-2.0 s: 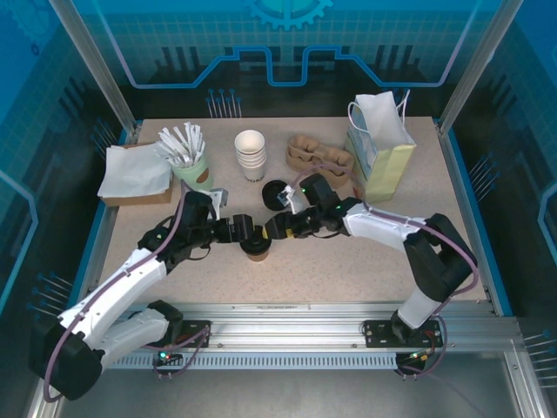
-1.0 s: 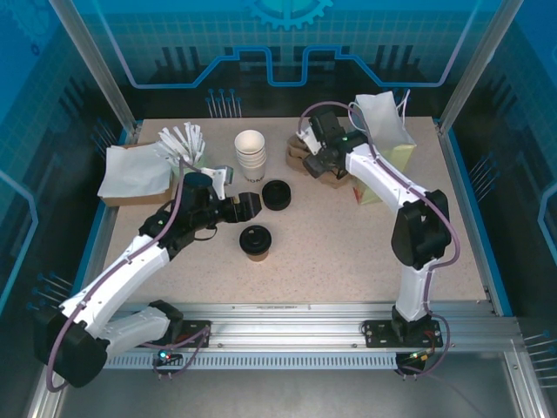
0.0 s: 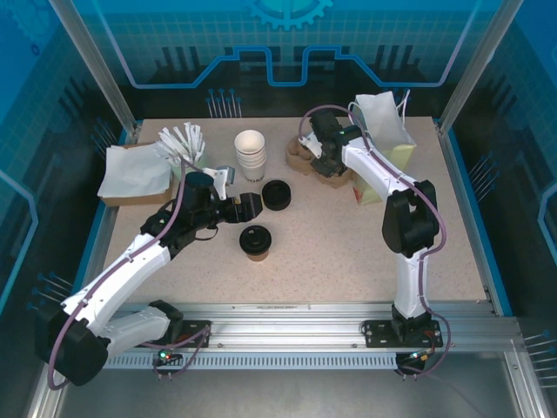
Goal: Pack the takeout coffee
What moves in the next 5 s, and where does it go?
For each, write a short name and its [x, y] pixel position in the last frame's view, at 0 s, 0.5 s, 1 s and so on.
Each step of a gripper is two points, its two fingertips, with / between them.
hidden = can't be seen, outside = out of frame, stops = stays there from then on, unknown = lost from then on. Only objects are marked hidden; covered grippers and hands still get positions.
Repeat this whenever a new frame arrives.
brown pulp cup carrier: [319, 159] [319, 159] [319, 159] [319, 159] [319, 159] [319, 158] [317, 153] [315, 148] [320, 211] [309, 243] [306, 247]
robot's right gripper: [325, 169]/[330, 163] [315, 158]/[324, 151] [317, 154]/[327, 147] [315, 157]/[324, 150] [315, 158]/[323, 151] [315, 159]/[322, 152] [314, 155]/[320, 151] [311, 144]/[317, 139] [317, 211]/[325, 206] [302, 249]/[311, 244] [312, 193]/[334, 185]

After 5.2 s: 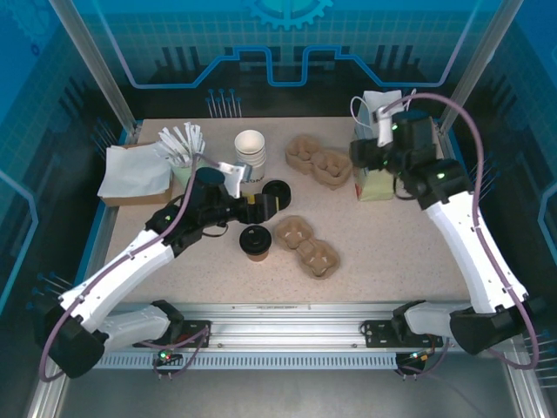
printed paper bag with handles: [382, 146] [382, 146] [384, 147] [392, 175] [370, 205] [339, 202] [336, 197] stops
robot's left gripper: [255, 198]/[277, 202] [273, 198]/[295, 205] [273, 198]/[295, 205] [265, 195]/[289, 203] [256, 199]/[280, 206] [253, 199]/[277, 207] [249, 199]/[274, 206] [234, 206]/[259, 208] [229, 206]/[253, 206] stops
robot's right gripper: [356, 146]/[383, 142] [400, 131]/[425, 132] [404, 124]/[409, 124] [425, 153]/[426, 153] [391, 185]/[392, 184] [360, 176]/[361, 175] [354, 165]/[372, 158] [330, 233]/[346, 215] [293, 269]/[304, 253] [296, 256]/[309, 245] [300, 250]/[312, 241]

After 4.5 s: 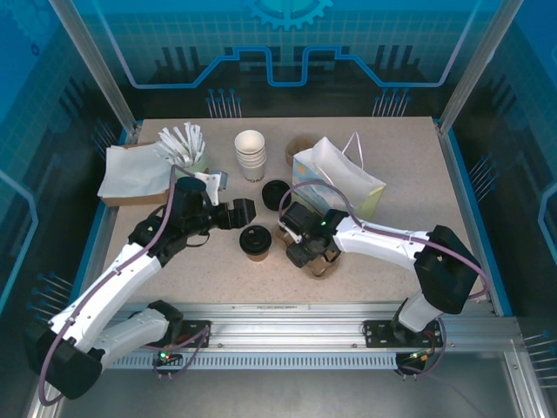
brown pulp cup carrier: [306, 247] [306, 247] [306, 247] [306, 247] [287, 228] [264, 203] [294, 269] [302, 288] [302, 288] [302, 288] [303, 264]
robot's left gripper: [230, 206]/[254, 206] [231, 205]/[255, 205] [231, 205]/[255, 205] [231, 207]/[254, 207] [227, 205]/[251, 205] [194, 193]/[219, 187] [218, 187]/[240, 181] [219, 184]/[243, 182] [217, 187]/[240, 185] stops
robot's right gripper: [297, 255]/[309, 245] [300, 250]/[312, 241] [300, 251]/[311, 243] [301, 250]/[308, 244] [294, 237]/[300, 233] [266, 203]/[271, 196] [290, 168]/[296, 161] [287, 263]/[299, 245] [283, 288]/[297, 261] [280, 292]/[288, 271] [286, 277]/[292, 263]

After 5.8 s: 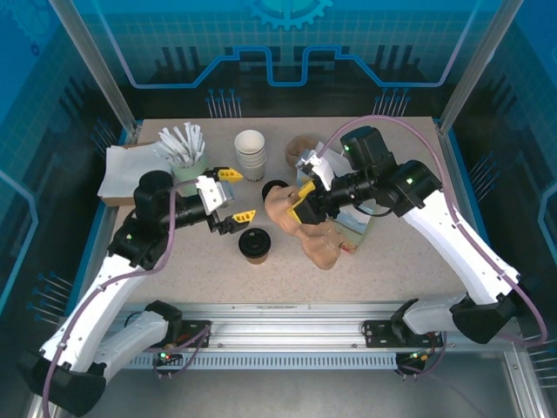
brown pulp cup carrier: [305, 226] [300, 233] [297, 238] [296, 237] [293, 232] [293, 243] [296, 263] [297, 266] stops
robot's left gripper: [243, 178]/[255, 210] [259, 192]/[261, 221] [264, 206]/[264, 218] [265, 209]/[265, 215] [259, 215]/[260, 218] [260, 221]/[262, 224] [286, 251]/[288, 252] [256, 199]/[265, 201] [238, 197]/[249, 199] stops
robot's right gripper: [291, 212]/[297, 200] [282, 219]/[286, 211] [280, 221]/[283, 213] [280, 220]/[285, 211] [289, 216]/[298, 199] [299, 231]/[314, 201] [323, 209]/[344, 186] [298, 268]/[308, 244] [291, 271]/[303, 251] [299, 280]/[314, 262] [298, 289]/[314, 271]

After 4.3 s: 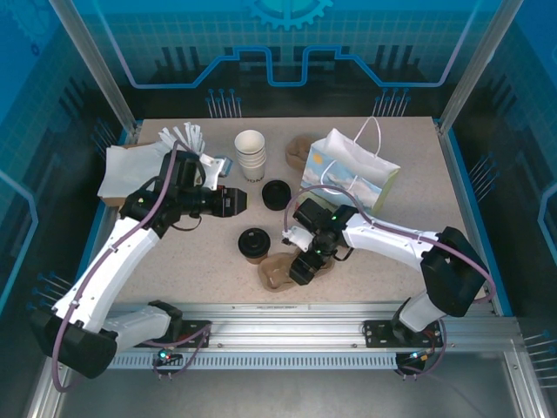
brown pulp cup carrier: [297, 266] [298, 268] [299, 270] [299, 272] [299, 272] [299, 272] [299, 272] [299, 272] [299, 271] [300, 267] [289, 235]
printed paper bag with handles: [346, 185] [343, 189] [341, 193] stops
robot's left gripper: [237, 199]/[248, 200] [236, 198]/[248, 200] [236, 198]/[248, 200] [235, 198]/[247, 200] [228, 195]/[240, 197] [221, 194]/[234, 196] [220, 196]/[233, 197] [220, 196]/[233, 197] [221, 197]/[234, 198] [220, 197]/[234, 198] [203, 183]/[222, 182]
robot's right gripper: [297, 278]/[311, 259] [298, 285]/[314, 267] [297, 298]/[311, 281] [293, 281]/[299, 264] [299, 274]/[299, 255] [299, 275]/[297, 259] [299, 276]/[298, 262] [300, 277]/[298, 264] [299, 275]/[298, 266] [299, 270]/[299, 262] [289, 244]/[290, 236]

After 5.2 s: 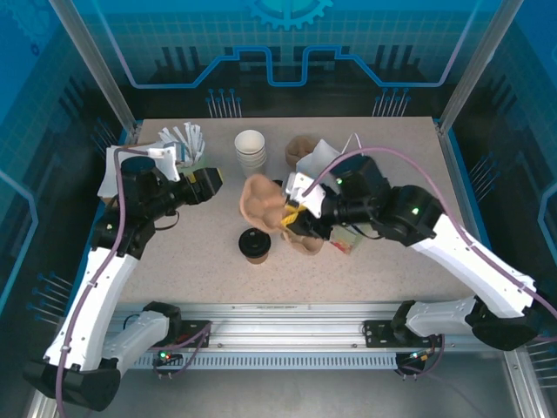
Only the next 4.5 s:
brown pulp cup carrier: [281, 215] [317, 163] [337, 140] [339, 145] [339, 150] [341, 155] [341, 157] [342, 153] [344, 152] [347, 161]
robot's left gripper: [201, 176]/[220, 173] [236, 163]/[254, 161] [289, 154]/[305, 159] [303, 155]/[312, 158] [306, 156]/[310, 157] stops
robot's right gripper: [285, 221]/[288, 212] [320, 159]/[325, 151] [340, 145]/[346, 140] [340, 147]/[346, 143] [336, 152]/[341, 148] [341, 158]/[346, 154] [340, 159]/[345, 155] [342, 157]/[347, 153] [343, 155]/[348, 151] [345, 163]/[350, 159]

